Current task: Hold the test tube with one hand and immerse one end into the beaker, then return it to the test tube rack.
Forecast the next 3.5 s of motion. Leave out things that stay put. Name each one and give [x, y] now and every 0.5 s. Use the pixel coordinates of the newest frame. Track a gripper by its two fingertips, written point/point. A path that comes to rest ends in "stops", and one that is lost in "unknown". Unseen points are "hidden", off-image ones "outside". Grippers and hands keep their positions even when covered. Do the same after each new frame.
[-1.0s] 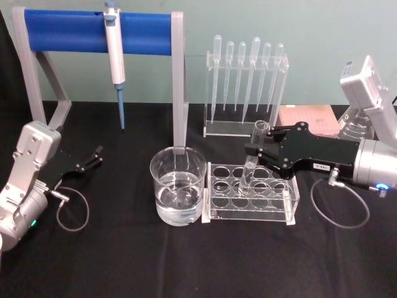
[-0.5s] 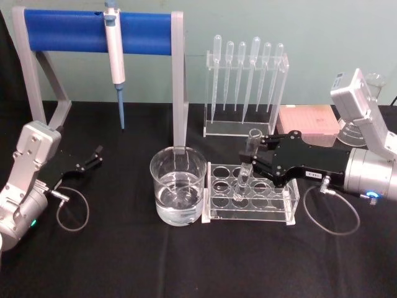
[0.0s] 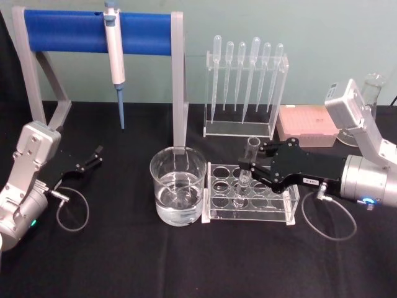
clear glass test tube: [246, 173] [246, 173] [248, 180] stops
robot's right gripper: [243, 165]/[247, 156] [243, 165]/[247, 157] [238, 171]/[249, 149] [242, 149]/[264, 115] [281, 102]/[315, 82] [304, 119]/[344, 107] [300, 127]/[339, 114] [300, 126]/[339, 113]

